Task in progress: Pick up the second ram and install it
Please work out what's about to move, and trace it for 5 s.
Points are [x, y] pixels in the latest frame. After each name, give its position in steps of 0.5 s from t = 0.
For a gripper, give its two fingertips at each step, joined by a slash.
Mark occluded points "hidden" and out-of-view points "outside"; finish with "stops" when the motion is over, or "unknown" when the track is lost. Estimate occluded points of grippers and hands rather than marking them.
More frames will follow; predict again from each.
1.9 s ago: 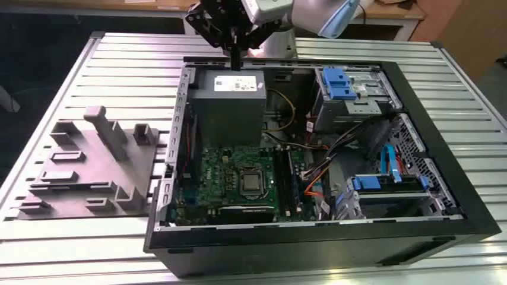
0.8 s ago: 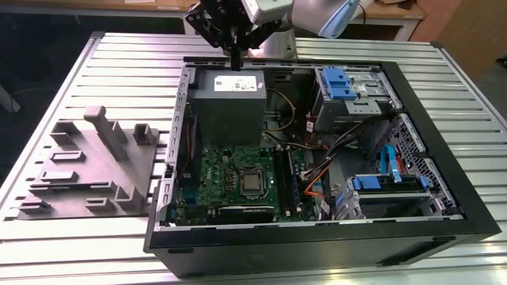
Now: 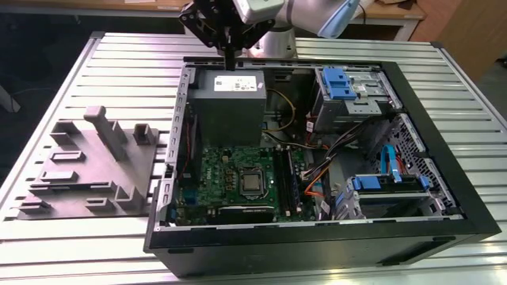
gripper: [232, 74]/[232, 74] [226, 74]/[226, 74] [220, 74]/[220, 74] [216, 74]/[215, 74] [211, 74]/[211, 74] [208, 74]/[207, 74] [204, 74]/[204, 74] [199, 74]/[199, 74] [197, 74]/[197, 74] [193, 74]/[193, 74] [189, 74]/[189, 74]

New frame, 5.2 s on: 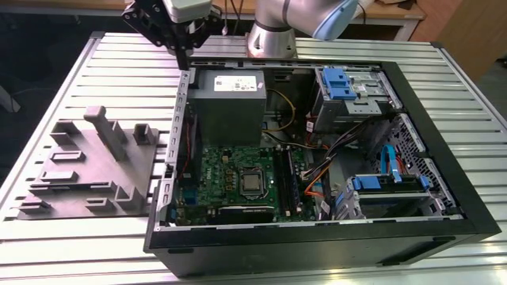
gripper: [187, 74]/[187, 74] [182, 75]/[182, 75] [175, 75]/[175, 75] [167, 75]/[167, 75] [158, 75]/[158, 75] [151, 75]/[150, 75] [143, 76]/[143, 76] [136, 76]/[136, 76] [128, 76]/[128, 76] [121, 76]/[120, 76] [113, 77]/[113, 77]

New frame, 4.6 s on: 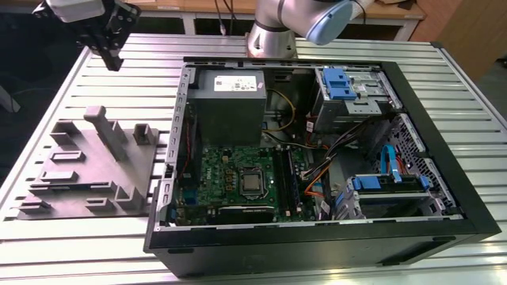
gripper: [119, 77]/[119, 77] [112, 77]/[111, 77] [105, 77]/[105, 77] [100, 80]/[100, 80] [96, 84]/[96, 84] [92, 89]/[92, 89] [87, 96]/[87, 96] [82, 102]/[81, 102] [75, 108]/[75, 108] [70, 113]/[70, 113] [66, 118]/[66, 118]

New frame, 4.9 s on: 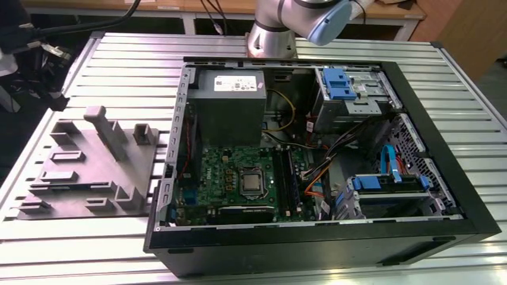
gripper: [67, 117]/[66, 117] [65, 122]/[64, 122] [63, 127]/[63, 127] [61, 132]/[61, 132] [59, 136]/[59, 136] [59, 140]/[59, 140] [59, 144]/[59, 144] [61, 147]/[60, 147] [61, 150]/[61, 150] stops

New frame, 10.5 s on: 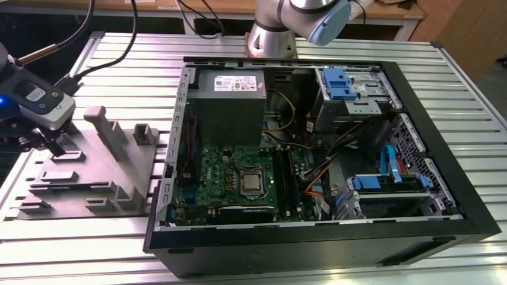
gripper: [65, 160]/[65, 160] [66, 161]/[66, 161] [67, 163]/[66, 163] [67, 164]/[67, 164] [67, 165]/[67, 165] [68, 166]/[68, 166] [68, 167]/[68, 167] stops

